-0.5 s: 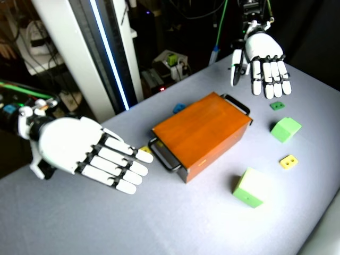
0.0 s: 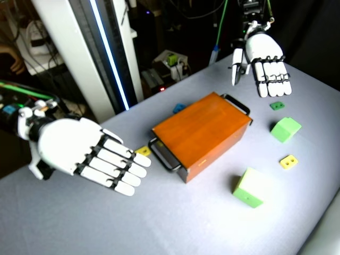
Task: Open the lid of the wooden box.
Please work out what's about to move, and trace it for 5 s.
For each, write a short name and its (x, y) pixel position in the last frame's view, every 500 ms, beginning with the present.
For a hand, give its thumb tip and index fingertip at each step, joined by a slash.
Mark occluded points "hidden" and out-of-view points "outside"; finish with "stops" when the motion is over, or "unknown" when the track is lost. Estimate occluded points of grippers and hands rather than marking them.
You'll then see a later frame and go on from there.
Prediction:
orange wooden box lid: (201, 131) (201, 131) (201, 131) (201, 131) (201, 131) (201, 131) (201, 131) (201, 131) (201, 129) (210, 129) (220, 130)
left robot hand: (123, 143)/(150, 163) (126, 145)/(153, 165) (128, 147)/(156, 168) (132, 150)/(159, 169) (136, 152)/(161, 168) (139, 152)/(161, 166) (138, 154)/(164, 164) (136, 156)/(164, 169) (136, 155)/(164, 168) (137, 155)/(168, 169) (139, 155)/(173, 171)
right robot hand: (234, 84)/(263, 96) (228, 86)/(255, 100) (223, 87)/(247, 103) (219, 88)/(241, 106) (218, 89)/(239, 106) (216, 90)/(237, 104) (219, 91)/(236, 103) (221, 93)/(236, 103) (222, 92)/(237, 101) (227, 90)/(246, 97) (233, 88)/(256, 92)

